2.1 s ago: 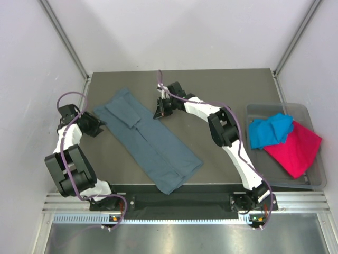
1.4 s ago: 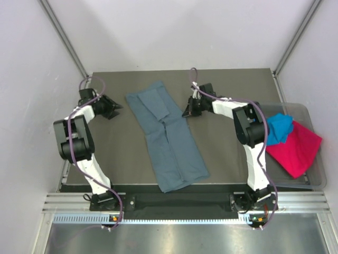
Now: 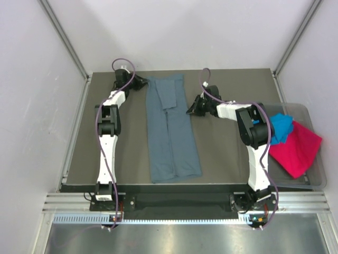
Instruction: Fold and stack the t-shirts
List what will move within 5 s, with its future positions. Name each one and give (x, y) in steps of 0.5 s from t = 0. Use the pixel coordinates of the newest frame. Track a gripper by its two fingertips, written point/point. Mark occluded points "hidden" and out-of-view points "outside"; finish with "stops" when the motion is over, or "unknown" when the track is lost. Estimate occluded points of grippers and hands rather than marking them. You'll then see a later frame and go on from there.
robot's left gripper: (148, 81)/(148, 81) (147, 78)/(147, 78) (136, 95)/(140, 91) (146, 136)/(151, 133) (149, 167)/(154, 164) (146, 180)/(151, 176) (144, 177)/(150, 173) (144, 175)/(150, 171) (149, 175)/(152, 174) (151, 175)/(151, 175) (148, 183)/(148, 183)
robot's right gripper: (187, 113)/(187, 113) (183, 109)/(184, 110) (192, 116)/(200, 117) (201, 133)/(215, 133) (200, 167)/(204, 168) (194, 166)/(199, 168) (193, 166)/(198, 167) (194, 166)/(197, 167) (193, 166)/(197, 167) (196, 169)/(196, 169) (196, 185)/(197, 185)

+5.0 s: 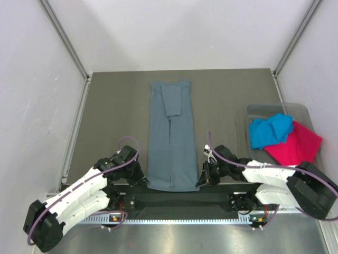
grey-blue t-shirt: (172, 138) (172, 129) (172, 117) stops
robot's left gripper: (148, 183)/(148, 183) (155, 166)/(155, 166) (153, 119)/(153, 119) (153, 119)/(153, 119) (153, 115)/(153, 115) (150, 113)/(152, 112) (153, 116)/(155, 114) (168, 124)/(170, 123) (173, 117)/(174, 115) (169, 112)/(171, 110) (160, 110)/(162, 108)
robot's right gripper: (196, 185)/(196, 185) (194, 164)/(194, 164) (191, 126)/(191, 126) (192, 123)/(192, 123) (190, 116)/(190, 117) (193, 108)/(196, 110) (185, 118)/(187, 119) (177, 121)/(178, 122) (182, 106)/(183, 107) (184, 108)/(185, 109) (183, 111)/(184, 111)

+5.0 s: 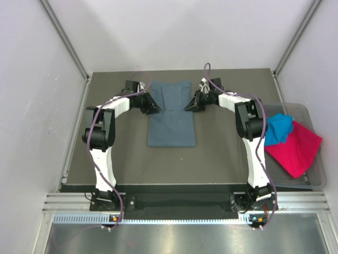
grey-blue t-shirt: (172, 115) (172, 115) (172, 115) (172, 115) (172, 115) (172, 115) (171, 119) (169, 129) (169, 143) (170, 134) (171, 129)
robot's left gripper: (159, 111)/(161, 109) (151, 111)/(154, 110) (142, 128)/(147, 123) (148, 151)/(151, 144) (148, 148)/(150, 140) (149, 146)/(150, 140) (149, 147)/(149, 147) (140, 156)/(140, 156) (135, 170)/(135, 170) (139, 145)/(139, 145) (144, 112)/(144, 112)
robot's right gripper: (185, 109)/(185, 110) (193, 109)/(195, 110) (198, 138)/(204, 142) (188, 142)/(194, 151) (192, 139)/(196, 147) (191, 139)/(193, 145) (192, 145)/(192, 146) (191, 159)/(191, 159) (190, 175)/(190, 175) (195, 147)/(195, 147) (193, 117)/(193, 117)

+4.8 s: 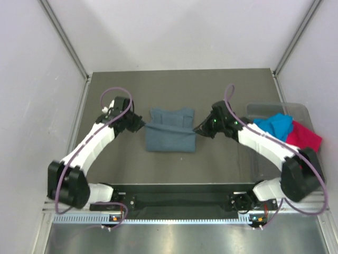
grey-blue t-shirt: (171, 131) (171, 126) (170, 123) (171, 119) stops
robot's left gripper: (144, 123)/(144, 123) (147, 105)/(147, 105) (152, 104)/(152, 104) (152, 96)/(154, 93) (158, 104)/(159, 103) (165, 105)/(165, 105) (165, 101)/(165, 101) (152, 96)/(154, 95) (152, 122)/(154, 120) (156, 141)/(158, 140) (156, 139)/(158, 138)
robot's right gripper: (195, 130)/(195, 130) (191, 110)/(191, 110) (193, 111)/(193, 111) (199, 98)/(204, 103) (176, 103)/(186, 109) (178, 110)/(179, 112) (189, 99)/(190, 102) (198, 93)/(203, 98) (200, 111)/(208, 116) (190, 113)/(197, 118) (185, 114)/(190, 119)

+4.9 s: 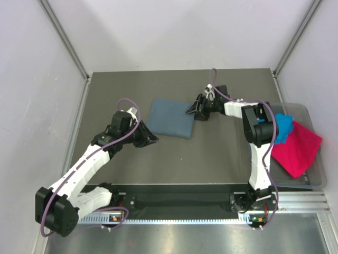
grey-blue t-shirt: (171, 118) (171, 118) (176, 117) (195, 109) (222, 97) (241, 90) (250, 86) (255, 84) stops
robot's left gripper: (156, 141)/(158, 139) (155, 139)/(158, 138) (153, 139)/(156, 138) (158, 140)/(160, 139) (162, 145)/(164, 144) (162, 145)/(164, 144) (162, 147)/(163, 146) (161, 145)/(163, 144) (161, 145)/(163, 144) (159, 142)/(163, 138) (157, 152)/(160, 146)
robot's right gripper: (186, 114)/(191, 118) (185, 116)/(189, 118) (188, 117)/(188, 117) (210, 107)/(211, 107) (238, 92)/(239, 92) (254, 84)/(255, 84) (265, 82)/(265, 81) (267, 79)/(268, 79) (267, 74)/(283, 69) (213, 63)/(233, 58) (205, 136)/(221, 139)

